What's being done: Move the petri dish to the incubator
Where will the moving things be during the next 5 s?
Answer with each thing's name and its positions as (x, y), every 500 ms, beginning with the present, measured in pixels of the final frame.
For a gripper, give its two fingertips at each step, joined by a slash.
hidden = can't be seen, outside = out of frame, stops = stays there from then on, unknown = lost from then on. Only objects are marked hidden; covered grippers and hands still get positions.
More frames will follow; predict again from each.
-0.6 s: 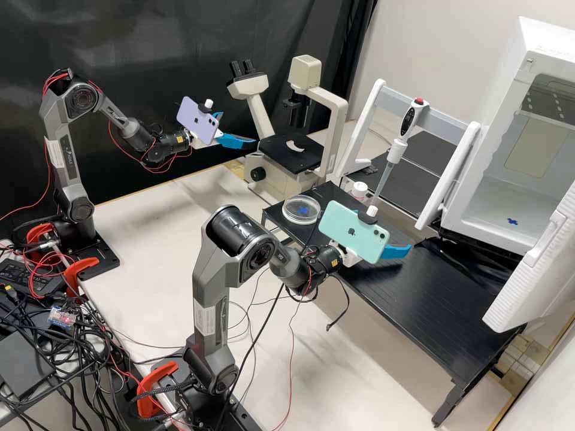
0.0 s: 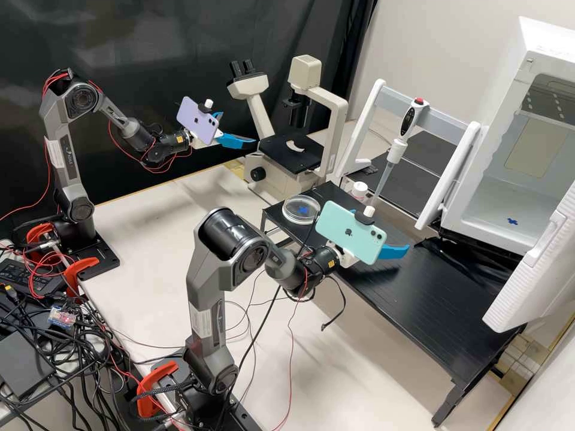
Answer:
clear round petri dish: (301, 209) (301, 209) (301, 209) (301, 209) (301, 209) (303, 209) (331, 219) (376, 237) (459, 240) (500, 239) hidden
robot's right gripper: (408, 249)/(359, 214) (360, 215)/(305, 190) (332, 214)/(277, 198) (322, 215)/(293, 205) (325, 216)/(295, 205) (326, 216)/(296, 205) (328, 217)/(299, 206) (386, 245)/(357, 224) (482, 257)/(452, 230) (536, 248)/(505, 220) (552, 229)/(522, 204)

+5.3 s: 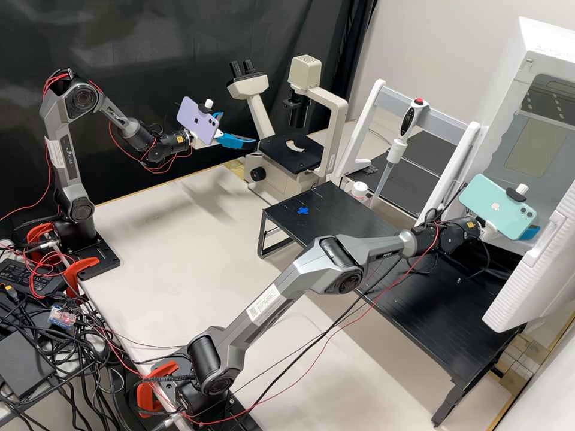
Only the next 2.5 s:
robot's right gripper: (541, 228)/(512, 204) (538, 228)/(508, 206) (550, 251)/(497, 209) (544, 250)/(491, 209) (548, 265)/(493, 218) (512, 255)/(454, 203)

